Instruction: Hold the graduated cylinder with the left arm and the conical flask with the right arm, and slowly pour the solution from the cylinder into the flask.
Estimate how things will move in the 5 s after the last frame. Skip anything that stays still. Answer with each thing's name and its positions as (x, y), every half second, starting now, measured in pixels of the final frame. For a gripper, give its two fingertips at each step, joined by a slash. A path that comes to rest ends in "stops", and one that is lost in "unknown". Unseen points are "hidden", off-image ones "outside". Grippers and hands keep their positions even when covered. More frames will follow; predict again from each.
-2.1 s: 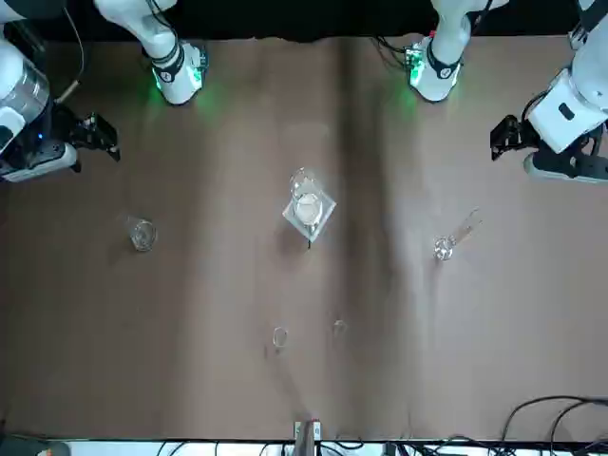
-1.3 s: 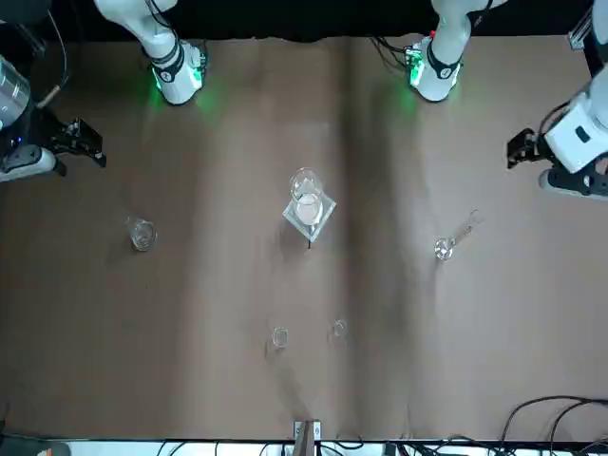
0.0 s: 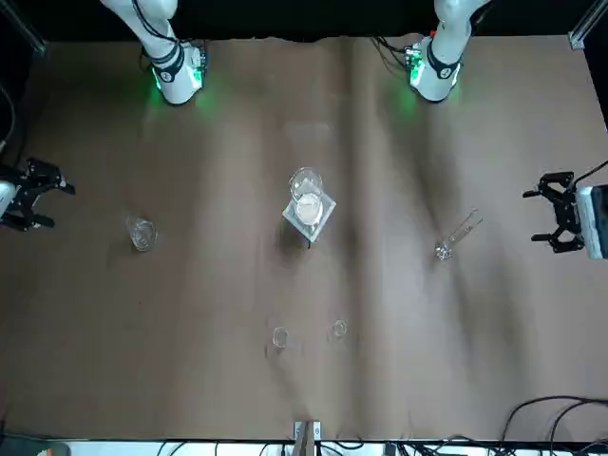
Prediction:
left gripper: (75, 192)/(54, 225) (80, 203)/(66, 239) (85, 209)/(73, 249) (102, 220)/(93, 256) (117, 219)/(110, 254) (127, 218)/(121, 254) (132, 219)/(126, 252) (136, 220)/(130, 251) (139, 221)/(135, 251) stops
right gripper: (523, 196)/(531, 238) (508, 212)/(511, 255) (480, 223)/(478, 262) (474, 220)/(472, 258) (463, 219)/(460, 255) (457, 222)/(454, 251) (454, 226)/(453, 247) (453, 229)/(452, 243) (453, 227)/(452, 242) (452, 226)/(450, 241) (443, 226)/(440, 243)

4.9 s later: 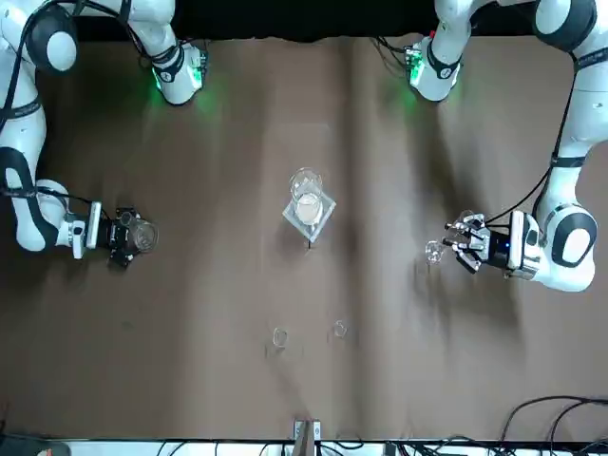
glass graduated cylinder: (448, 237) (431, 239) (397, 230) (371, 209) (365, 206) (359, 204) (353, 202) stops
glass conical flask: (142, 233) (143, 234) (142, 235) (142, 240) (142, 241) (142, 242) (142, 242) (142, 242) (141, 242) (139, 244) (135, 247)
left gripper: (143, 222)/(140, 251) (144, 223)/(140, 252) (146, 225)/(140, 254) (147, 229)/(141, 259) (150, 230)/(143, 261) (152, 230)/(145, 262) (154, 231)/(147, 263) (154, 231)/(148, 263) (154, 231)/(148, 264) (152, 232)/(146, 266) (147, 235)/(142, 269)
right gripper: (445, 226)/(443, 242) (430, 226)/(423, 245) (395, 217)/(389, 235) (367, 198)/(362, 214) (358, 194)/(356, 212) (348, 189)/(350, 209) (340, 186)/(345, 207) (342, 192)/(343, 211) (343, 194)/(345, 214) stops

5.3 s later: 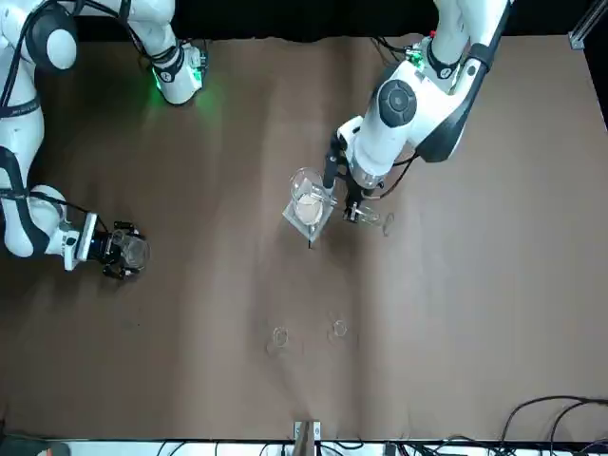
glass conical flask: (133, 250) (128, 248) (119, 242) (114, 233) (121, 225) (128, 222) (137, 218) (148, 215) (158, 212) (167, 209) (179, 206)
left gripper: (144, 237)/(139, 272) (138, 233)/(134, 270) (132, 226)/(127, 265) (126, 216)/(123, 257) (131, 206)/(129, 248) (137, 201)/(136, 244) (145, 195)/(145, 239) (157, 193)/(158, 238) (166, 191)/(169, 236) (175, 187)/(177, 233) (187, 184)/(189, 231)

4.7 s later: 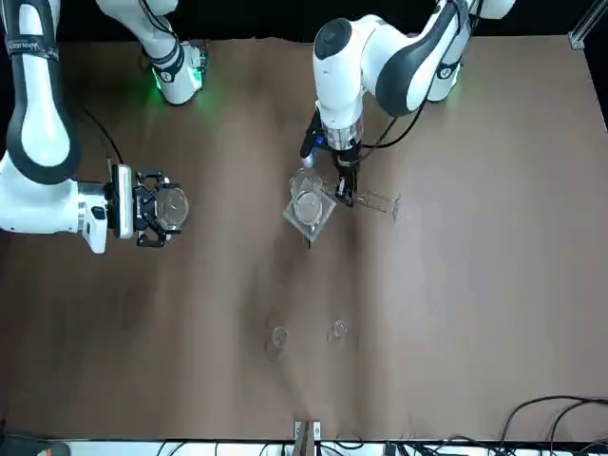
glass graduated cylinder: (354, 197) (357, 195) (361, 195) (383, 207) (412, 222) (437, 234) (453, 238) (454, 240) (453, 243) stops
glass conical flask: (171, 208) (187, 206) (206, 202) (220, 198) (231, 194) (243, 190) (252, 186) (263, 183) (271, 178) (275, 176) (278, 174)
left gripper: (180, 185)/(181, 232) (195, 184)/(196, 231) (211, 181)/(213, 227) (223, 177)/(225, 222) (234, 173)/(235, 218) (244, 169)/(244, 213) (251, 165)/(250, 209) (261, 163)/(254, 205) (267, 159)/(259, 200) (271, 157)/(260, 197) (274, 157)/(260, 196)
right gripper: (350, 189)/(349, 206) (351, 187)/(350, 203) (353, 185)/(353, 204) (377, 196)/(375, 215) (408, 210)/(404, 229) (435, 222)/(429, 240) (448, 228)/(447, 245) (448, 232)/(447, 247) (448, 234)/(448, 248) (447, 236)/(448, 250) (449, 236)/(449, 253)

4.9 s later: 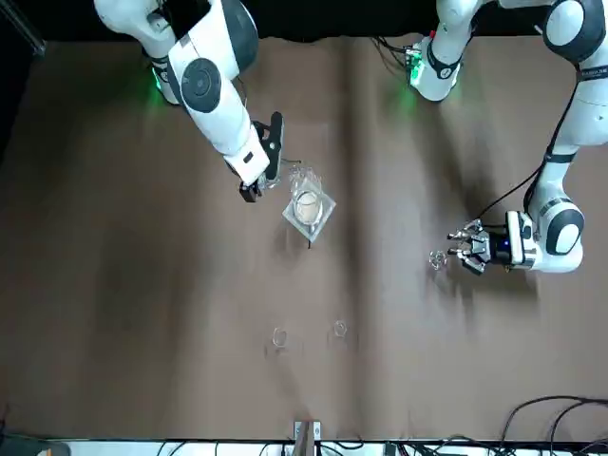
right gripper: (447, 237)/(447, 252) (454, 235)/(454, 258) (460, 233)/(461, 264) (482, 231)/(484, 268) (510, 222)/(515, 265) (526, 201)/(534, 250) (517, 189)/(531, 239) (495, 184)/(519, 229) (485, 176)/(520, 209) (478, 171)/(513, 191) (477, 176)/(511, 189)

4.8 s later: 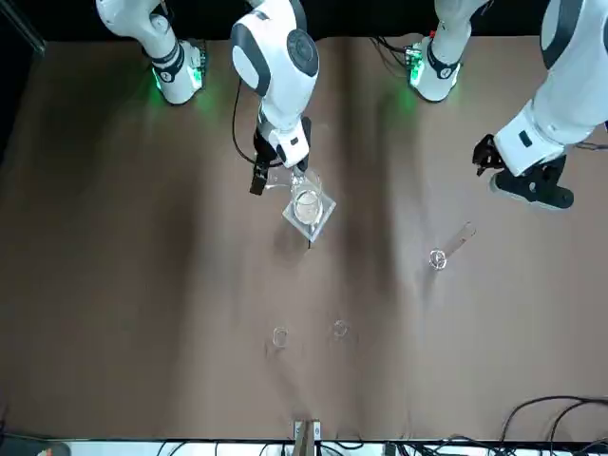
right gripper: (478, 175)/(511, 189) (476, 179)/(511, 188) (470, 179)/(506, 186) (477, 164)/(517, 168) (480, 159)/(521, 162) (481, 159)/(521, 162) (482, 159)/(521, 162) (481, 158)/(519, 162) (482, 157)/(519, 162) (481, 157)/(519, 162) (477, 145)/(512, 149)

